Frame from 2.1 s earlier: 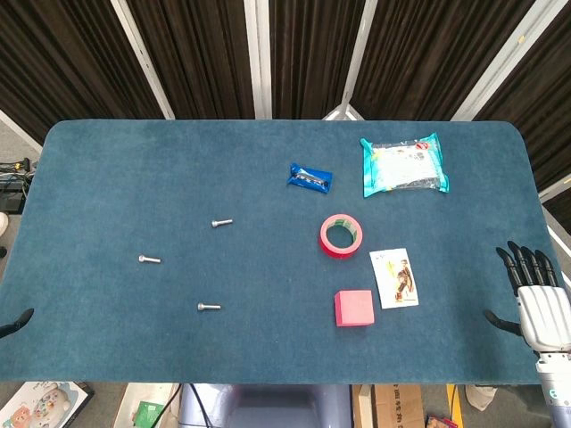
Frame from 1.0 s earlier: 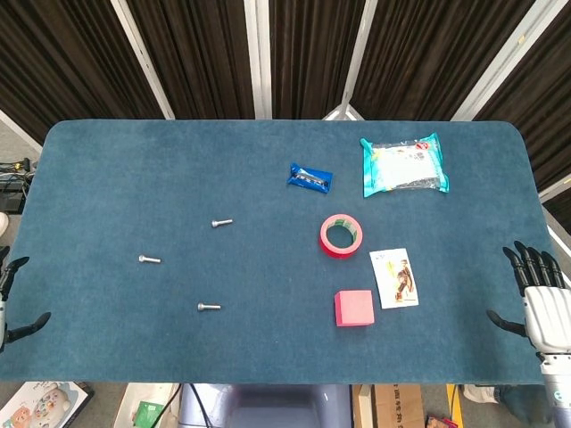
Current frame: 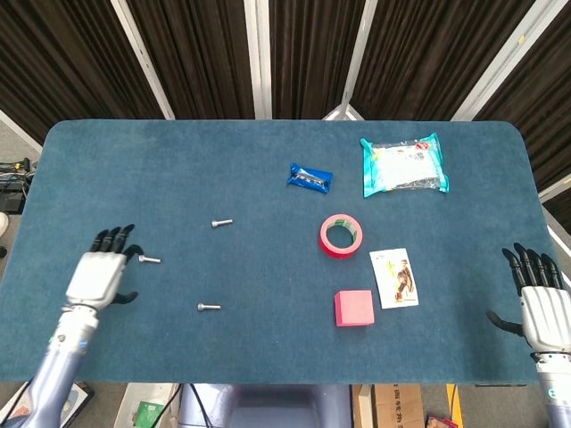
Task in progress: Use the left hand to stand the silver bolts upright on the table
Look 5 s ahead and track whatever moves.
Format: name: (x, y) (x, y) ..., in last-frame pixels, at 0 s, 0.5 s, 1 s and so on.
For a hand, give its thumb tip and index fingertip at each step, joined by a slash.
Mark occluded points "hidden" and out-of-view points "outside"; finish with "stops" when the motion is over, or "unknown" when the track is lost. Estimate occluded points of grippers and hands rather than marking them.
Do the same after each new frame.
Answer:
left robot hand: (137, 293)/(143, 254) (187, 303)/(193, 272) (204, 311)/(210, 286) (213, 313)/(219, 294) (217, 311)/(221, 296) (215, 312)/(219, 300) stops
right robot hand: (487, 312)/(503, 249) (485, 313)/(500, 250) (488, 311)/(507, 248) (491, 310)/(512, 247) (492, 309)/(515, 247) (492, 309)/(517, 247) (492, 309)/(516, 247) (493, 308)/(518, 246) (494, 307)/(519, 246) stops

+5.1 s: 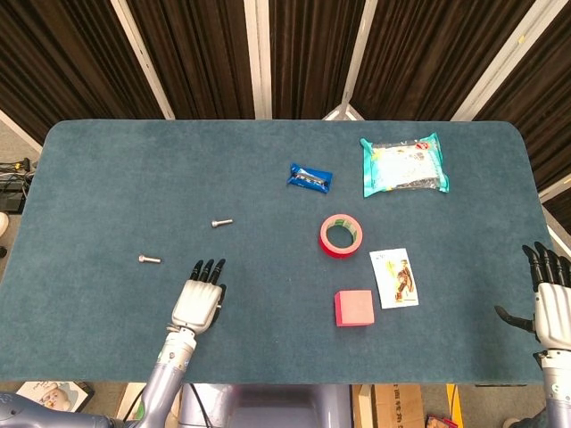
silver bolt: (210, 306) (219, 303) (225, 297) (229, 301) (226, 303) stops
left robot hand: (218, 309)/(219, 304) (223, 307)/(224, 300) (226, 300)/(227, 294) (229, 305)/(230, 297) (226, 307)/(228, 298) (221, 306)/(230, 289) (186, 282)/(194, 260) (145, 258)/(152, 239) (143, 261)/(149, 244) (152, 267)/(156, 255) (155, 266)/(158, 256)

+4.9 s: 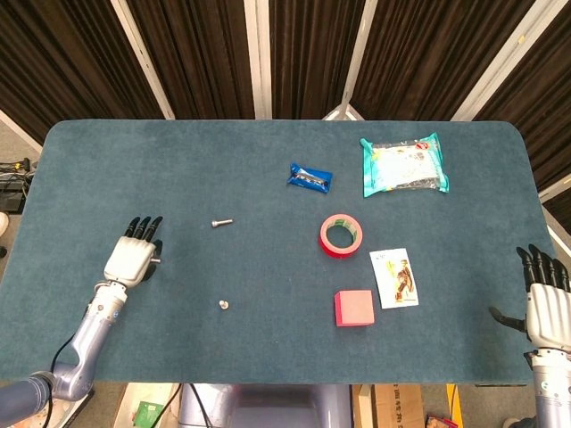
silver bolt: (149, 259) (149, 259) (149, 260) (149, 261) (155, 262) (145, 265) (136, 269) (132, 271) stops
left robot hand: (154, 266)/(157, 256) (157, 265)/(160, 258) (157, 265)/(159, 259) (157, 266)/(159, 260) (161, 266)/(161, 259) (146, 267)/(145, 260) (136, 271)/(135, 264) (131, 273)/(131, 266) (130, 276)/(131, 267) (127, 274)/(132, 254) (131, 246)/(136, 224)

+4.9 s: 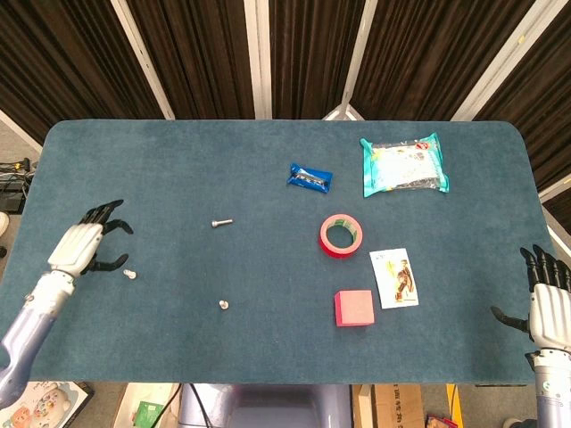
left robot hand: (127, 255)/(132, 234) (159, 225)/(161, 204) (200, 219)/(201, 202) (216, 220)/(216, 206) (222, 224)/(222, 210) (227, 225)/(227, 214) (231, 227)/(232, 216) stops
right robot hand: (492, 308)/(521, 248) (492, 307)/(520, 249) (490, 308)/(515, 250) (497, 307)/(525, 249) (499, 306)/(529, 248) (501, 305)/(531, 247) (503, 304)/(534, 247) stops

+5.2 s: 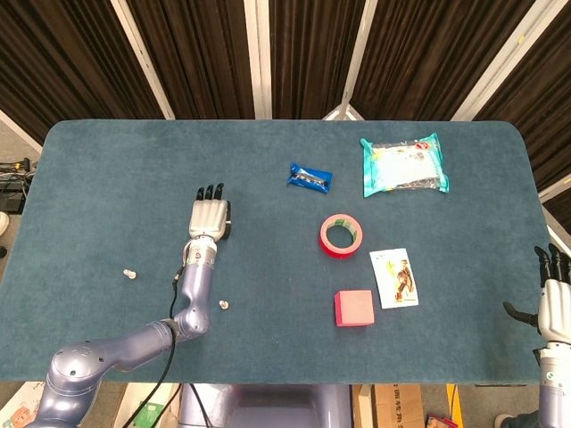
silver bolt: (220, 223) (220, 224) (231, 220) (236, 217) (234, 217) (239, 220) (235, 221) (231, 222) (236, 224) stops
left robot hand: (228, 225)/(228, 219) (228, 226)/(229, 220) (238, 222)/(239, 216) (240, 218)/(240, 212) (237, 218)/(237, 212) (241, 222)/(241, 216) (237, 223)/(237, 217) (233, 224)/(233, 218) (234, 225)/(235, 215) (229, 216)/(233, 192) (167, 218)/(168, 187)

